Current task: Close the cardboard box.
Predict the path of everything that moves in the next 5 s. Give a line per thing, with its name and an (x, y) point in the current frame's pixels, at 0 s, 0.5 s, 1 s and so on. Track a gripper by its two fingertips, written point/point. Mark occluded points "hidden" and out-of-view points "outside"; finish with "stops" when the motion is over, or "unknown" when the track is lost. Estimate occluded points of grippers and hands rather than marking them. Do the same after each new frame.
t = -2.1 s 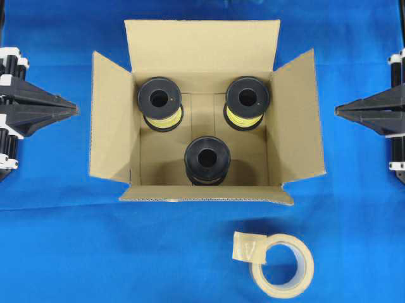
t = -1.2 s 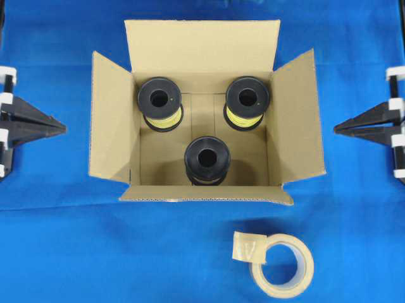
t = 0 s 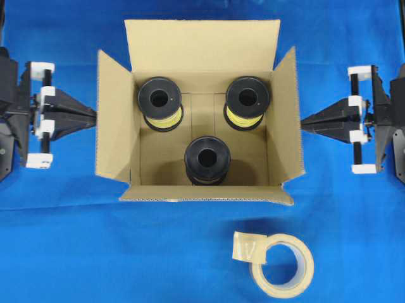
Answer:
cardboard box: (201, 112) (206, 112) (206, 112) (206, 112) (206, 111) (206, 109) (206, 108) (206, 108) (206, 108) (206, 107) (205, 104)
robot's left gripper: (100, 120)/(100, 123) (134, 119)/(134, 122) (167, 128)/(167, 131) (183, 118)/(183, 121) (223, 70)/(224, 73) (225, 70)/(226, 73) (222, 73)/(223, 76) stops
robot's right gripper: (300, 128)/(300, 122) (268, 125)/(268, 120) (237, 130)/(237, 125) (235, 129)/(236, 124) (235, 129)/(236, 124) (235, 129)/(236, 124) (238, 126)/(238, 121) (279, 152)/(278, 145) (291, 238)/(289, 232) (281, 239)/(279, 234) (273, 172)/(272, 166)

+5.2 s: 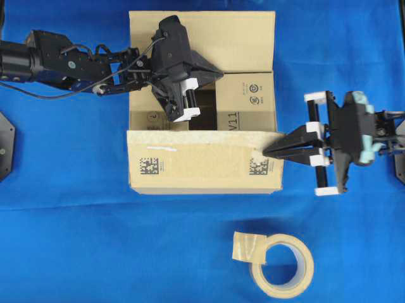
cardboard box: (205, 103) (205, 103) (205, 104) (204, 105) (204, 105) (204, 105) (204, 108) (204, 123) (205, 132) stops
robot's left gripper: (222, 76)/(223, 78) (222, 77)/(222, 79) (220, 75)/(221, 78) outside/(203, 1) outside outside (196, 10)/(197, 13) (193, 67)/(194, 70) (186, 103)/(186, 105) (181, 108)/(181, 111) (179, 108)/(180, 111)
robot's right gripper: (267, 156)/(267, 151) (262, 157)/(262, 152) (261, 157)/(261, 152) (260, 156)/(260, 151) (260, 157)/(259, 152) (260, 157)/(259, 152) (260, 157)/(259, 152) (259, 155)/(259, 150) (259, 154)/(259, 149) (258, 143)/(258, 138) (258, 125)/(259, 121)

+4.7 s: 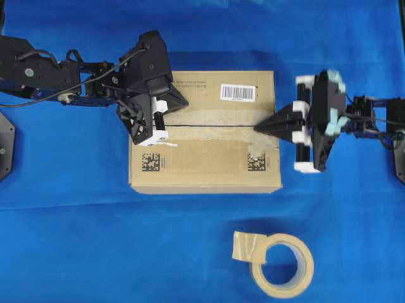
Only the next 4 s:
robot's left gripper: (180, 108)/(181, 111) (179, 109)/(180, 112) (168, 118)/(168, 121) (151, 123)/(151, 125) (150, 127)/(150, 130) (150, 128)/(150, 131) (150, 130)/(150, 133) (148, 127)/(148, 129) (148, 127)/(148, 130)

